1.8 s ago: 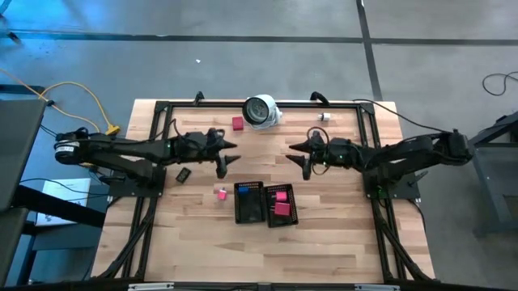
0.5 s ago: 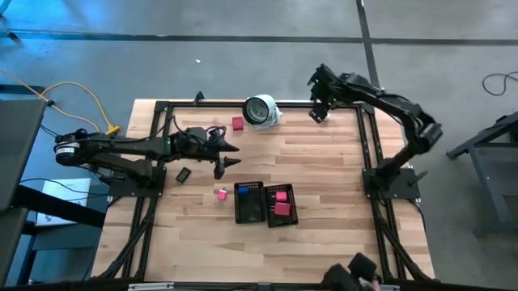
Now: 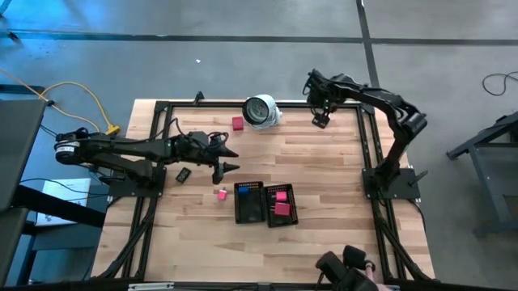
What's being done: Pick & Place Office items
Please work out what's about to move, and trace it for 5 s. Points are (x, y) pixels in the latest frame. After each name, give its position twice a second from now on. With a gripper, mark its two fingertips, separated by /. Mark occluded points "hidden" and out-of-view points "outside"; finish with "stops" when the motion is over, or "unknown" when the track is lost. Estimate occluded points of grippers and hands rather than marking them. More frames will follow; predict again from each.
robot's right gripper: (323, 120)/(329, 108) (329, 120)/(335, 109) (327, 124)/(332, 113) (324, 125)/(328, 115) (326, 129)/(329, 120) (324, 127)/(328, 119) (321, 124)/(327, 117) (320, 122)/(325, 116) (321, 122)/(323, 118) (314, 114)/(316, 111) (293, 112)/(294, 107)

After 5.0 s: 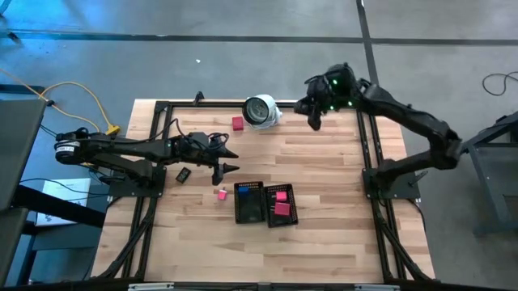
robot's left gripper: (238, 157)/(239, 167) (245, 164)/(245, 174) (248, 159)/(248, 170) (249, 157)/(249, 168) (250, 158)/(249, 169) (250, 158)/(250, 169) (250, 158)/(250, 169) (250, 158)/(249, 169) (250, 158)/(249, 169) (232, 154)/(232, 166) (218, 162)/(220, 172)
robot's right gripper: (294, 110)/(295, 105) (274, 147)/(274, 141) (273, 171)/(272, 165) (280, 186)/(280, 180) (273, 196)/(272, 191) (270, 200)/(270, 195) (271, 203)/(271, 197) (270, 207)/(270, 196) (270, 203)/(268, 191) (278, 180)/(279, 167) (281, 169)/(284, 157)

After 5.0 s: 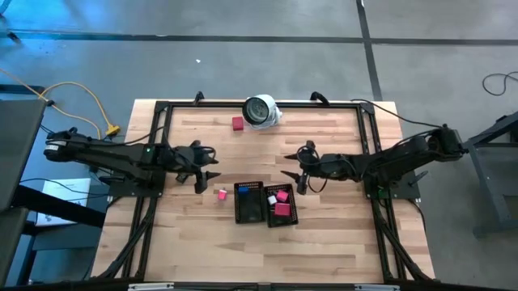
robot's left gripper: (218, 162)/(220, 172) (216, 163)/(218, 173) (212, 150)/(217, 160) (198, 144)/(204, 153) (194, 146)/(198, 156) (196, 144)/(198, 154) (199, 145)/(201, 155) (198, 147)/(200, 157) (195, 148)/(197, 156) (195, 148)/(197, 154) (204, 142)/(206, 148)
robot's right gripper: (281, 169)/(284, 157) (279, 157)/(284, 147) (277, 172)/(279, 160) (270, 178)/(271, 167) (271, 183)/(271, 172) stops

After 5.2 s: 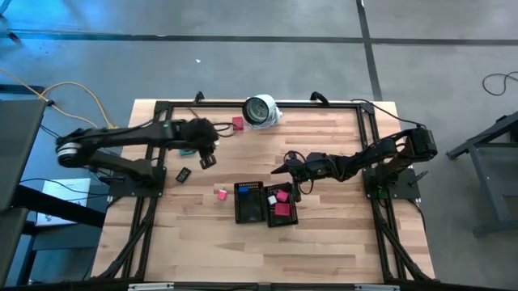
green and white plug adapter: (215, 142) (219, 157) (229, 165) hidden hidden hidden hidden hidden hidden hidden (254, 167)
robot's left gripper: (211, 141)/(214, 147) (221, 153)/(222, 160) (229, 163)/(230, 171) (241, 163)/(242, 170) (252, 161)/(253, 168) (254, 162)/(255, 169) (257, 164)/(257, 171) (257, 164)/(257, 171) (258, 164)/(258, 172) (263, 167)/(263, 176) (248, 164)/(249, 173)
robot's right gripper: (271, 185)/(271, 174) (269, 184)/(268, 172) (263, 172)/(263, 164) (258, 170)/(261, 163) (255, 174)/(258, 166) stops

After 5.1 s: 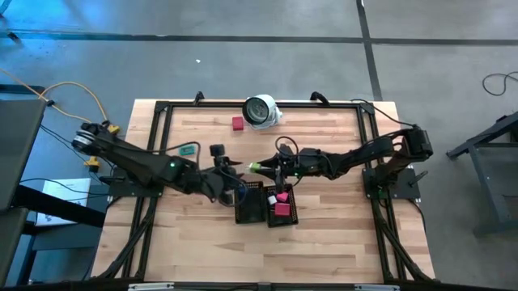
robot's left gripper: (243, 162)/(244, 171) (237, 159)/(239, 168) (241, 161)/(241, 170) (247, 166)/(246, 175) (249, 169)/(247, 178) (250, 169)/(248, 179) (251, 163)/(249, 172) (251, 163)/(249, 172) (251, 164)/(249, 171) (252, 166)/(251, 173) (254, 171)/(253, 178)

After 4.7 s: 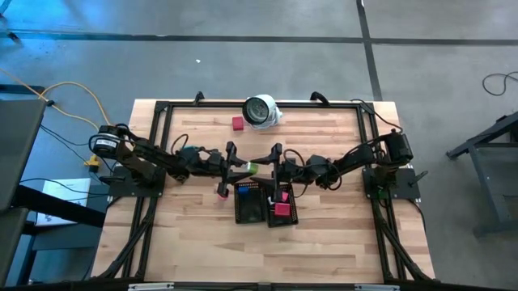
green and white plug adapter: (252, 168) (253, 177) (256, 176) (259, 174) (262, 174) (262, 174) (262, 174) (261, 174) (261, 173) (262, 171) (271, 169)
robot's left gripper: (253, 167)/(252, 174) (253, 176)/(252, 183) (259, 177)/(258, 184) (263, 172)/(263, 179) (264, 172)/(264, 179) (264, 172)/(264, 179) (263, 173)/(263, 180) (263, 172)/(263, 179) (263, 173)/(263, 179) (263, 171)/(263, 180) (257, 169)/(256, 179)
robot's right gripper: (251, 177)/(251, 163) (261, 177)/(261, 163) (262, 180)/(262, 168) (262, 178)/(262, 166) (262, 179)/(262, 166) (261, 180)/(261, 167) (260, 179)/(260, 167) (260, 176)/(260, 169) (260, 176)/(260, 170) (260, 174)/(260, 168) (269, 169)/(270, 163)

